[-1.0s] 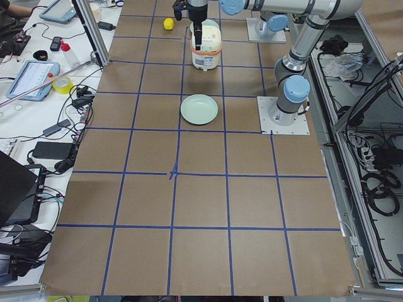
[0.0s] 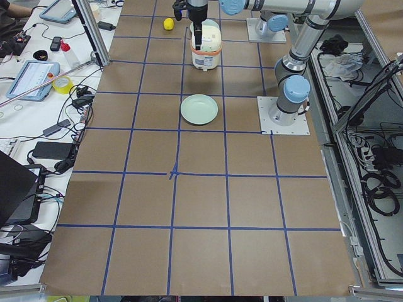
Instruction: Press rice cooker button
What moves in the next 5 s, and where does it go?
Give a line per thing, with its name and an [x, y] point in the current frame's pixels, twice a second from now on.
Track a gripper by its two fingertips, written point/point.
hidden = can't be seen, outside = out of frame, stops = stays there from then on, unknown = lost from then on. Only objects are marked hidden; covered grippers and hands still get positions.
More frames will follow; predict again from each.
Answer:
right gripper: outside outside outside outside [207, 17]/[207, 16] [207, 23]/[207, 22] [207, 29]/[207, 28] [207, 21]/[207, 20] [207, 14]/[207, 13] outside outside

